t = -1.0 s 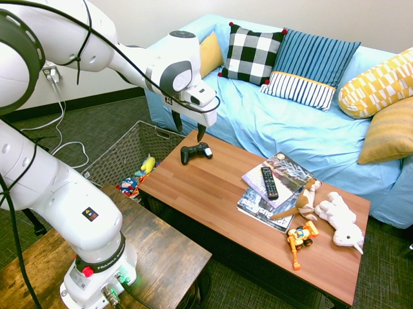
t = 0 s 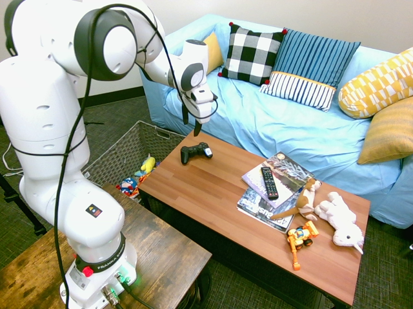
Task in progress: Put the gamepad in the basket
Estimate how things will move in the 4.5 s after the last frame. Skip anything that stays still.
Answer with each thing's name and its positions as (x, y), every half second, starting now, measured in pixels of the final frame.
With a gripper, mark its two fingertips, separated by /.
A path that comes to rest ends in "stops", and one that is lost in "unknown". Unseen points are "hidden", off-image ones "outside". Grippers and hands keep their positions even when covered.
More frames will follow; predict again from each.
black gamepad: (196, 152) (196, 152) (196, 152) (196, 152) (196, 152) (197, 152) (193, 144) (184, 132) (156, 131) (148, 151)
gripper: (196, 135)/(187, 124) (198, 141)/(191, 131) (199, 150)/(193, 141) (201, 155)/(195, 146) (199, 156)/(193, 147) (197, 156)/(192, 149) (201, 152)/(195, 147) (186, 133)/(179, 128) (159, 132)/(151, 129) (152, 153)/(144, 151)

